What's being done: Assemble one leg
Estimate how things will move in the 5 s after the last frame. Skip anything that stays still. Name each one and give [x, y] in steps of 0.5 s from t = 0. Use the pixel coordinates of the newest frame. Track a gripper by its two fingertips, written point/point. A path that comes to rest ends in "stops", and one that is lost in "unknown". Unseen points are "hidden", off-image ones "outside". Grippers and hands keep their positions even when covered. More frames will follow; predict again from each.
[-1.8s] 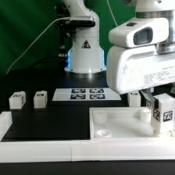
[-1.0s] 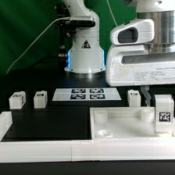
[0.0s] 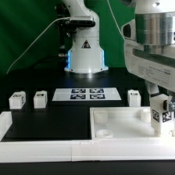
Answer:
gripper: [158, 104]/[168, 109] [153, 101]/outside [146, 104]/outside [144, 107]/outside [145, 111]/outside [152, 109]/[169, 104] [154, 108]/[168, 105] [156, 107]/[173, 107] [157, 105]/[172, 109] [163, 104]/[173, 110] [162, 102]/outside

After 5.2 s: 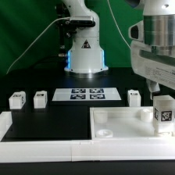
gripper: [158, 102]/outside [150, 105]/outside [149, 108]/outside [151, 110]/outside [157, 109]/[172, 106] [156, 108]/[173, 108] [159, 106]/[172, 110] [161, 105]/[170, 111] [154, 102]/outside [146, 105]/outside [144, 109]/outside

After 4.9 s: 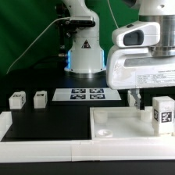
white tagged table leg: [164, 116] [162, 116] [160, 116] [159, 116] [162, 116] [164, 117] [164, 117] [164, 117] [164, 117] [164, 117] [162, 117]
white square tabletop: [131, 126] [131, 125] [129, 125] [127, 125] [129, 126] stops
gripper: [145, 109]/outside [144, 112]/[173, 105] [152, 110]/[165, 107] [152, 109]/[166, 107] [154, 108]/[171, 109] [159, 106]/[172, 110] [161, 106]/[171, 111] [152, 104]/outside [146, 106]/outside [145, 110]/outside [150, 110]/[171, 107]

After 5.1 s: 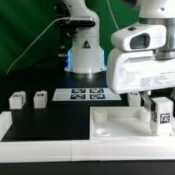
gripper: [153, 110]/[168, 108] [154, 109]/[169, 108] [158, 107]/[173, 110] [162, 106]/[173, 111] [164, 106]/[171, 112] [157, 104]/outside [149, 106]/outside [147, 110]/outside [154, 111]/[172, 109] [155, 111]/[171, 109] [156, 109]/[172, 111]

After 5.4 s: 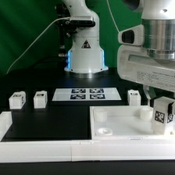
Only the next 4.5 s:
white tagged table leg: [164, 117] [164, 117] [164, 117] [164, 118] [164, 118] [164, 118] [160, 118] [160, 118] [159, 118] [148, 117]
white square tabletop: [131, 124] [131, 123] [131, 124] [130, 126] [130, 126] [130, 126] [128, 125] [127, 125] [127, 123] [117, 119]
gripper: [157, 108]/[171, 112] [159, 107]/[168, 113] [161, 107]/[166, 113] [152, 105]/outside [147, 107]/outside [143, 111]/outside [151, 111]/[168, 110] [152, 111]/[166, 110] [153, 109]/[170, 111] [142, 107]/[157, 112]

